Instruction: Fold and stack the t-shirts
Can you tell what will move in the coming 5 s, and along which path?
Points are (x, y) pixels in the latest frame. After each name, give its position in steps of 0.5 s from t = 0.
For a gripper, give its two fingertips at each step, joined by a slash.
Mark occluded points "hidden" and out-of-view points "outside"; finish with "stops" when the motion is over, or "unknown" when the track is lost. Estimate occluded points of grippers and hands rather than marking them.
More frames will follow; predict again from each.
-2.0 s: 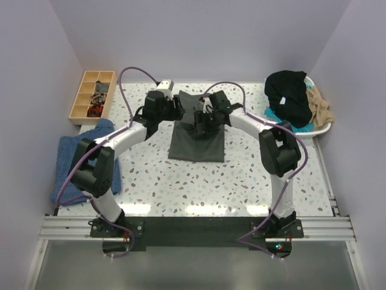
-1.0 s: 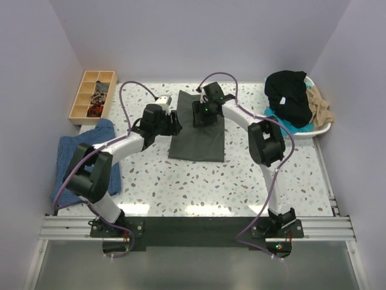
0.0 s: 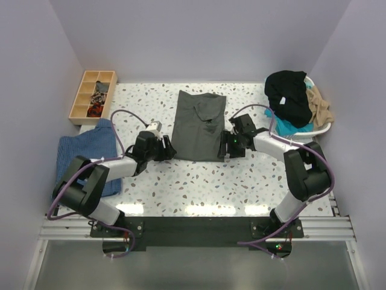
dark grey t-shirt: (198, 127) (199, 128) (200, 135) (204, 148) (205, 142) (205, 135) (205, 127) (204, 124) (204, 124) (206, 123) (210, 122)
robot's left gripper: (165, 152)/(175, 151) (175, 154)/(178, 154) (173, 162)/(173, 162) (173, 175)/(173, 175) (179, 149)/(179, 149) (181, 130)/(181, 130) (185, 107)/(185, 107) (173, 104)/(184, 103) (189, 109)/(197, 109) (194, 105)/(202, 105) (191, 104)/(199, 104)
robot's right gripper: (218, 156)/(229, 157) (212, 156)/(215, 157) (219, 164)/(219, 164) (227, 176)/(227, 176) (225, 154)/(225, 154) (225, 136)/(225, 136) (225, 113)/(228, 114) (222, 100)/(232, 103) (205, 113)/(214, 114) (205, 114)/(214, 115) (215, 107)/(224, 108)

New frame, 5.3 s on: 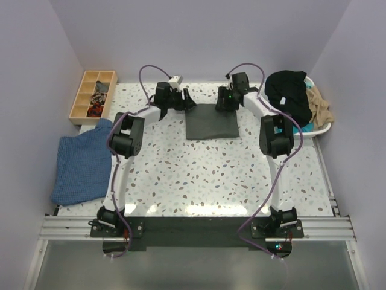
dark grey t-shirt: (212, 121) (212, 121) (212, 121) (212, 121) (220, 123) (225, 122) (197, 104) (166, 94) (145, 90) (137, 89) (137, 89)
robot's left gripper: (187, 103)/(195, 104) (181, 97)/(190, 97) (187, 108)/(196, 108) (183, 116)/(193, 116) (191, 121)/(199, 121) (210, 120)/(210, 120) (181, 99)/(181, 99) (147, 93)/(147, 93) (126, 90)/(126, 90) (116, 83)/(116, 83) (106, 88)/(124, 89)
robot's right gripper: (217, 108)/(226, 108) (222, 100)/(232, 100) (226, 120)/(236, 120) (233, 99)/(244, 99) (234, 104)/(246, 104) (233, 106)/(245, 106) (232, 111)/(243, 111) (229, 114)/(240, 115) (227, 117)/(237, 117) (226, 119)/(236, 119) (225, 119)/(235, 119)

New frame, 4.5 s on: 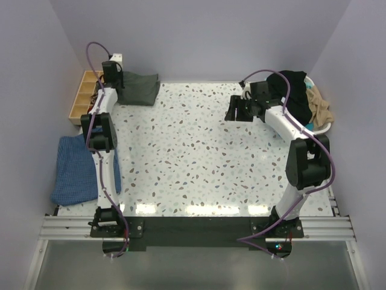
robot's left gripper: (116, 83)/(116, 83) (106, 88)/(124, 89) (105, 56)/(125, 55) (132, 91)/(149, 90) (139, 95)/(156, 93) (145, 95)/(161, 91) (130, 71)/(150, 69) (115, 100)/(136, 97) (108, 140)/(129, 137) stops
robot's right gripper: (226, 119)/(236, 119) (225, 119)/(235, 119) (224, 122)/(234, 123) (224, 123)/(234, 123) (224, 123)/(233, 123) (223, 123)/(233, 123) (226, 124)/(236, 125) (242, 123)/(256, 123) (254, 132)/(275, 133) (254, 144)/(274, 144) (250, 137)/(269, 138)

